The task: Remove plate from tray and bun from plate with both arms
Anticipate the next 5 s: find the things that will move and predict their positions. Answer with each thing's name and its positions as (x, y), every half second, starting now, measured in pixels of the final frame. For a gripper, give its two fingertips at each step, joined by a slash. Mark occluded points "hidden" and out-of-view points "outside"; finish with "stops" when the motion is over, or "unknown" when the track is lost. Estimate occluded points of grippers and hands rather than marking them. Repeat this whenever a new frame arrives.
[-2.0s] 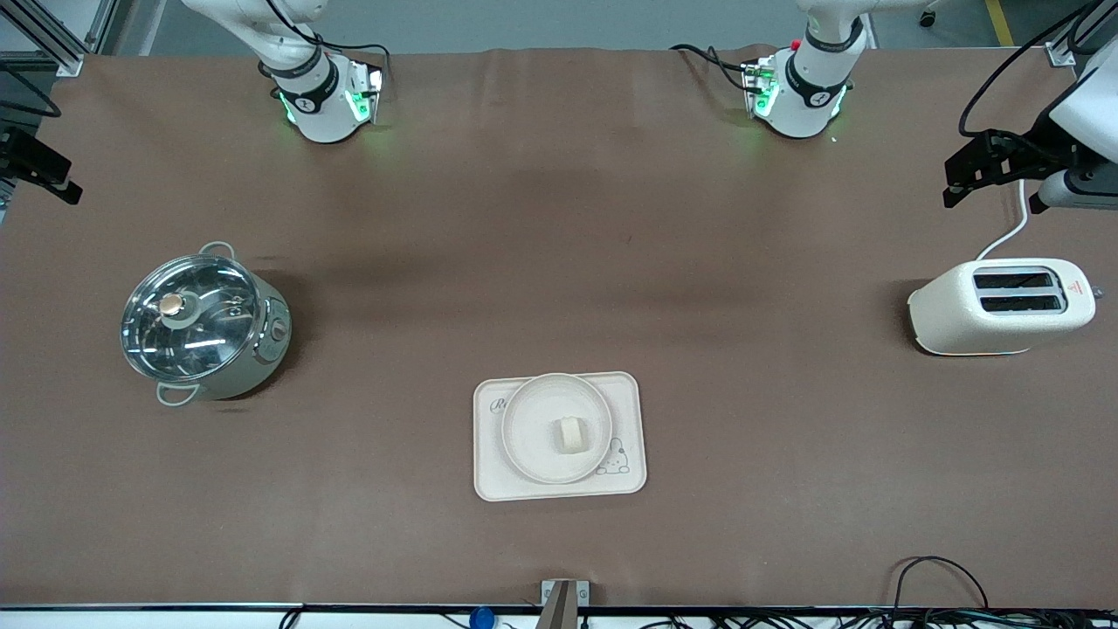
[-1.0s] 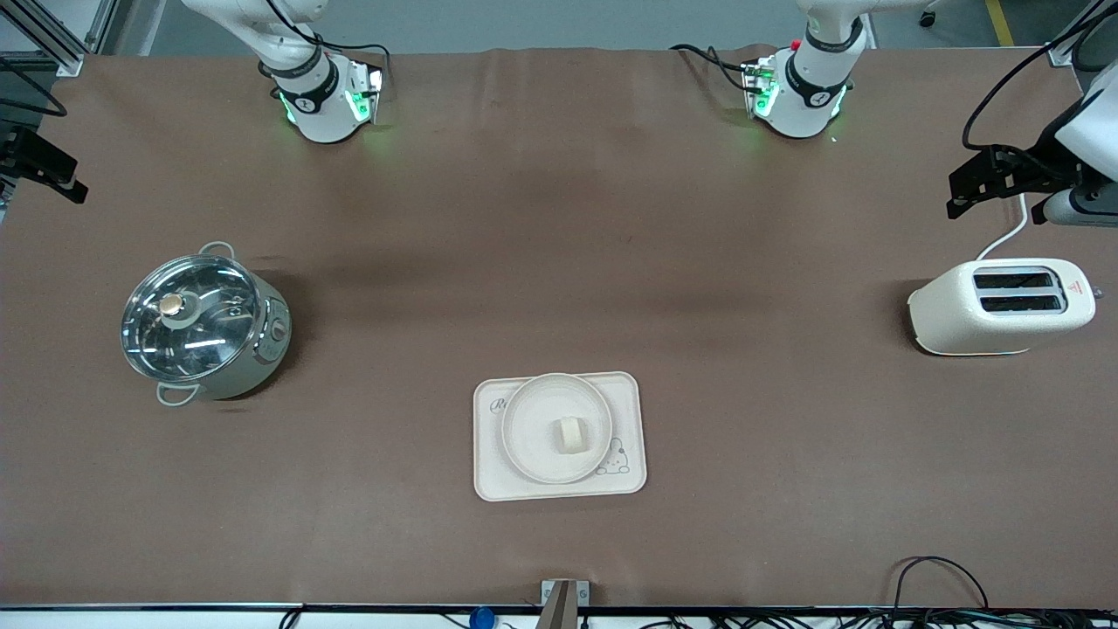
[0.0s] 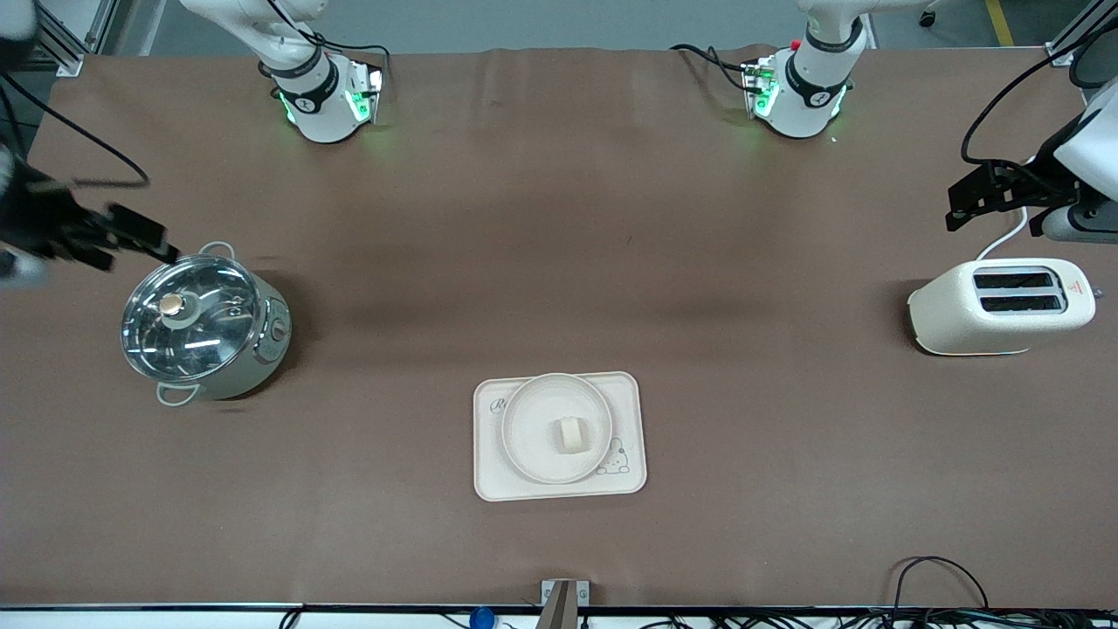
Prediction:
round white plate: (557, 428) (557, 428) (557, 428) (557, 428) (559, 430) (562, 413) (561, 366) (560, 320) (552, 304) stops
small pale bun: (570, 435) (570, 435) (570, 435) (570, 435) (573, 439) (578, 424) (576, 376) (574, 331) (566, 315) stops
robot's right gripper: (117, 266)/(178, 261) (355, 373)/(404, 373) (446, 415)/(488, 421) (478, 427)/(514, 432) (508, 427)/(519, 428) (512, 431)/(513, 431) (513, 407)/(515, 407) (508, 321)/(510, 321) (502, 308)/(503, 308) (499, 309)/(507, 308) (491, 317)/(528, 313)

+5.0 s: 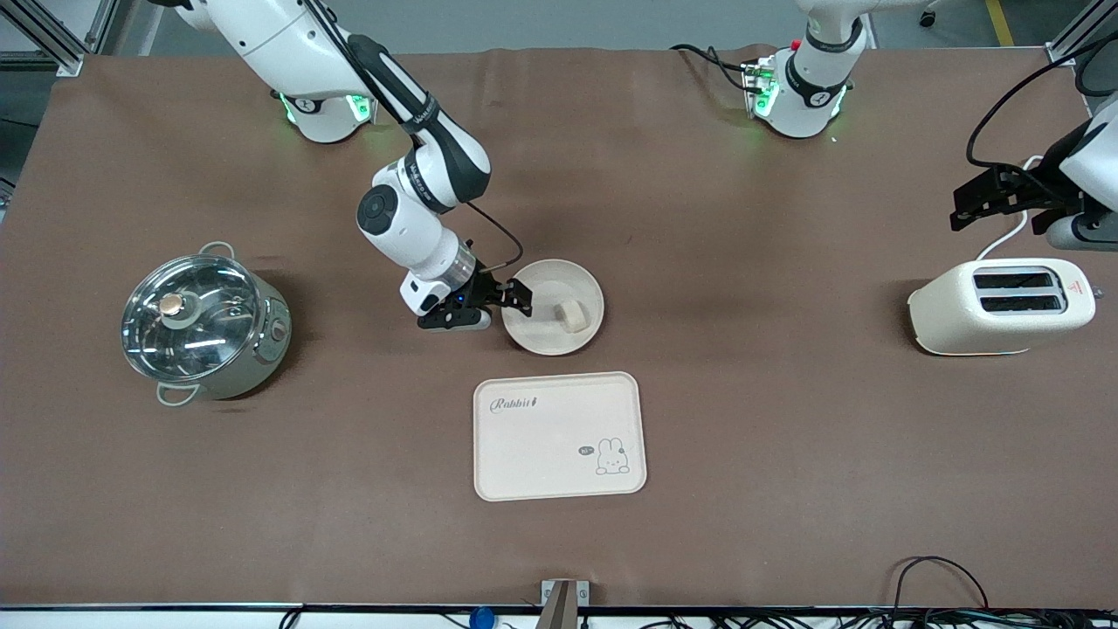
small pale bun: (571, 316) (571, 316) (571, 316) hidden hidden hidden hidden hidden (755, 406) (772, 402) (774, 405)
robot's left gripper: (956, 224)/(1031, 228) (922, 239)/(994, 244) (713, 309)/(772, 300) (573, 319)/(620, 301) (555, 322)/(592, 299) (562, 323)/(581, 311) (575, 351)/(587, 342) (675, 407)/(687, 396) (768, 421)/(781, 410) (763, 420)/(790, 398) (812, 430)/(860, 408)
robot's right gripper: (491, 317)/(528, 313) (429, 309)/(472, 307) (220, 310)/(278, 308) (56, 266)/(131, 263) outside/(77, 238) (22, 240)/(101, 236) (20, 232)/(100, 229) (23, 232)/(101, 229) (23, 232)/(101, 229) (3, 229)/(84, 227) (4, 228)/(86, 226)

